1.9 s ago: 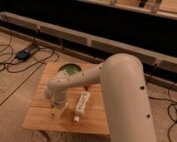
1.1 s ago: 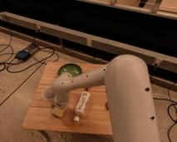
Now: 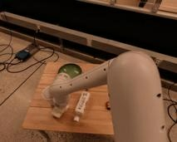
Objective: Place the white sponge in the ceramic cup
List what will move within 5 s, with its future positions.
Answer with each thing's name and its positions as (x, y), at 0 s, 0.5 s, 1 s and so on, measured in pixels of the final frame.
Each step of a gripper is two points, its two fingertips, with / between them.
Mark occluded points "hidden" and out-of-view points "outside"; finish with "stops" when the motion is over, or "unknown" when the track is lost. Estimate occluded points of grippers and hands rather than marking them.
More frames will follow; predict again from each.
white sponge: (61, 111) (66, 106) (69, 106) (69, 106) (69, 106) (69, 106) (69, 106) (69, 106) (69, 106) (70, 107) (69, 106)
robot's right gripper: (62, 112)/(62, 111) (60, 105)/(60, 104) (57, 102)/(58, 101) (58, 104)/(60, 100) (60, 111)/(65, 97) (63, 113)/(69, 95) (65, 115)/(71, 97) (66, 118)/(71, 101) (67, 118)/(69, 103) (69, 113)/(69, 108) (67, 109)/(68, 108)

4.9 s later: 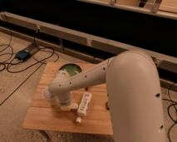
white sponge: (69, 107) (66, 104) (61, 100) (56, 97) (51, 95) (46, 94) (43, 94) (41, 93) (42, 91) (48, 92) (50, 93)
robot's right gripper: (68, 110)/(68, 109) (64, 106)/(64, 105) (59, 103)/(59, 102) (55, 100)/(55, 98) (50, 98)/(50, 97) (43, 98)/(43, 96) (37, 98)/(37, 96) (36, 96)/(36, 95) (39, 94)/(39, 91) (44, 101)/(45, 88) (46, 103)/(47, 85)

